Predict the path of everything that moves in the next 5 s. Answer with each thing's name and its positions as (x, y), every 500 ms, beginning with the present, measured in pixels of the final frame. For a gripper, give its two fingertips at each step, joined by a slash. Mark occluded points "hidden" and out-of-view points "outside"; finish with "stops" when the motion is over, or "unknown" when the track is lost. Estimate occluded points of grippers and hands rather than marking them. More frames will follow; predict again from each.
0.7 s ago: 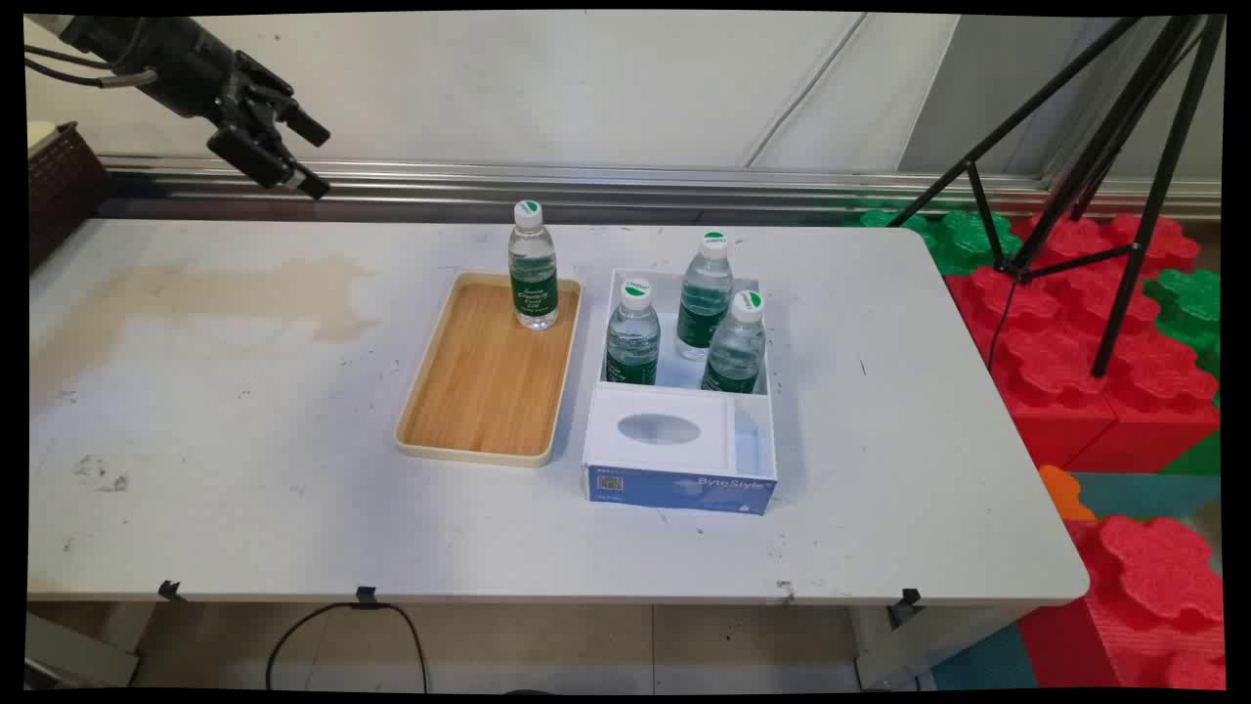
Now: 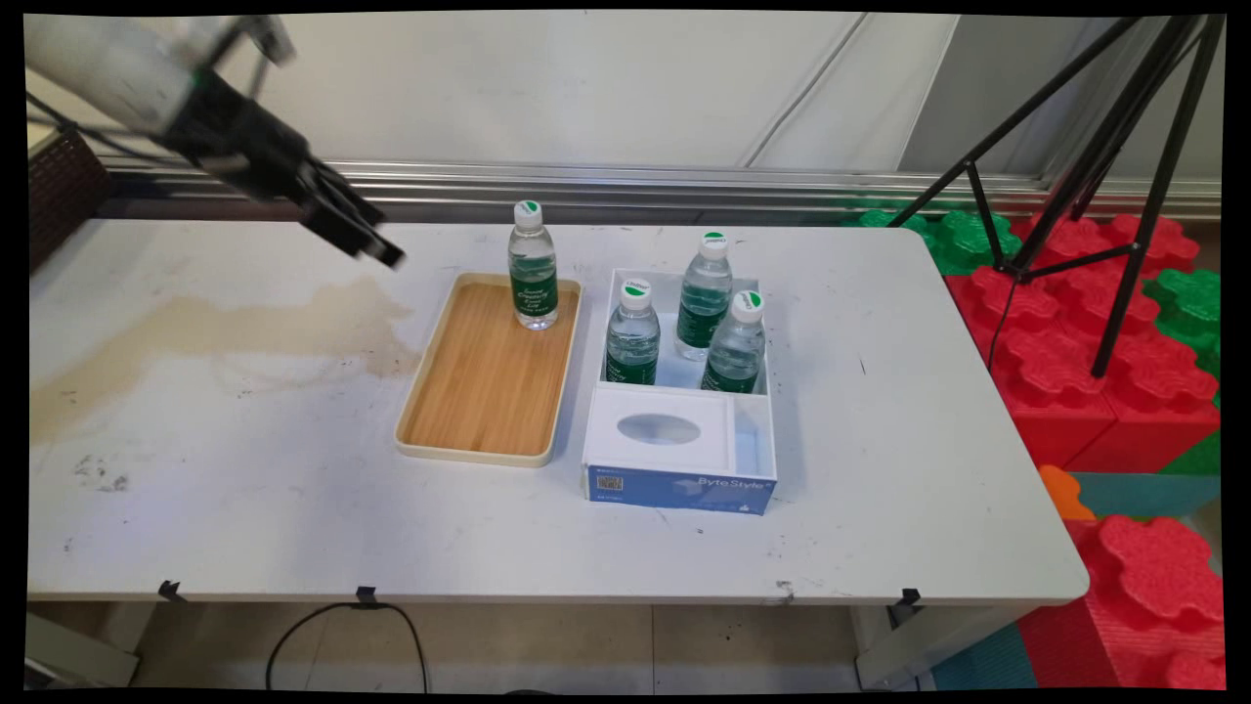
water bottle with green label: (631, 346) (631, 346) (631, 346) (631, 346) (631, 346) (639, 342) (643, 315) (618, 281) (588, 246) (544, 269) (518, 291)
black robot gripper: (397, 260)/(379, 219) (465, 300)/(464, 271) (532, 340)/(550, 322) (594, 372)/(622, 360) (633, 372)/(641, 344) (657, 364)/(656, 330) (657, 336)/(660, 303) (630, 302)/(639, 268) (598, 266)/(614, 233) (551, 291)/(568, 259) (521, 313)/(538, 282)

